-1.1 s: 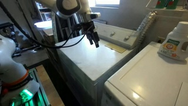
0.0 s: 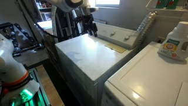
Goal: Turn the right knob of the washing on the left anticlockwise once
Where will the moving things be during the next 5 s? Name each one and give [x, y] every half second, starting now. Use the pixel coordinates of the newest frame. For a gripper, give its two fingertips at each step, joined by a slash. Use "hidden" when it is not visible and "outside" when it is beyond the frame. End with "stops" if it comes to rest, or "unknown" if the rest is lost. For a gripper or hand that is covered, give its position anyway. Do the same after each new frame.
gripper: [97, 37]/[92, 36] [101, 32]/[97, 31] [101, 32]/[97, 31] [102, 33]/[98, 31] [110, 40]/[106, 38] [113, 42]/[109, 40] [119, 42]/[114, 40] [127, 41]/[122, 38] [128, 38]/[123, 34] stops

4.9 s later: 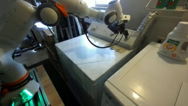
gripper: [127, 38]/[122, 34] [128, 39]/[122, 35] [129, 39]/[124, 36] [128, 39]/[125, 38] [129, 39]/[125, 38] [129, 38]/[125, 38] [129, 38]/[125, 39] [129, 38]/[126, 39] [129, 37]/[126, 39] [129, 37]/[126, 39] [131, 36]/[125, 38]

